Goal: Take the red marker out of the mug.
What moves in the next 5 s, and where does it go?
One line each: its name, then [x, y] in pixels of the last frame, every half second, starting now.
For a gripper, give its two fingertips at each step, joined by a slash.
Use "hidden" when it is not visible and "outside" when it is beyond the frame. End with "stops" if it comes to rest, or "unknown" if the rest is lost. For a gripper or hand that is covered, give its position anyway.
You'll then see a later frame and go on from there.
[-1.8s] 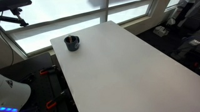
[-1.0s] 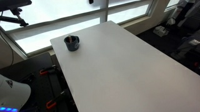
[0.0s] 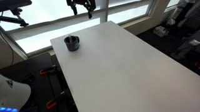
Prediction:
gripper: [90, 17]/[77, 14] [90, 30]/[77, 27] [86, 39]/[74, 39] [86, 41]/[74, 42] [85, 37]/[75, 40] [81, 35]/[72, 38] [80, 36]/[71, 38] [79, 36]/[69, 38] [79, 35]/[69, 37] [75, 36]/[65, 39] [72, 39]/[65, 41]

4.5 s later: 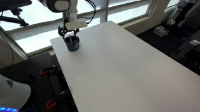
gripper: [75, 36]/[65, 39] [72, 39]/[65, 41] [71, 40]/[68, 41] [76, 37]/[67, 40] [76, 37]/[66, 41] [77, 37]/[68, 40] [78, 37]/[70, 40] [77, 38]/[69, 40] [78, 37]/[68, 39] [78, 34]/[68, 37] [76, 35]/[67, 37]

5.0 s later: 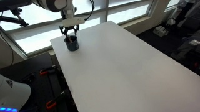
red marker: [71, 41] [71, 41] [71, 41] [71, 41] [71, 41] [71, 40] [72, 34] [79, 28] [86, 37] [85, 44] [85, 48]
gripper: [76, 35]/[67, 37] [74, 36]/[67, 38] [73, 37]/[66, 39] [71, 38]/[67, 39] [71, 38]/[68, 39] [72, 37]/[70, 38] [73, 30]/[70, 30] [80, 20]/[76, 20] [91, 32]/[88, 31] [90, 43]/[87, 41] [91, 47]/[89, 45]

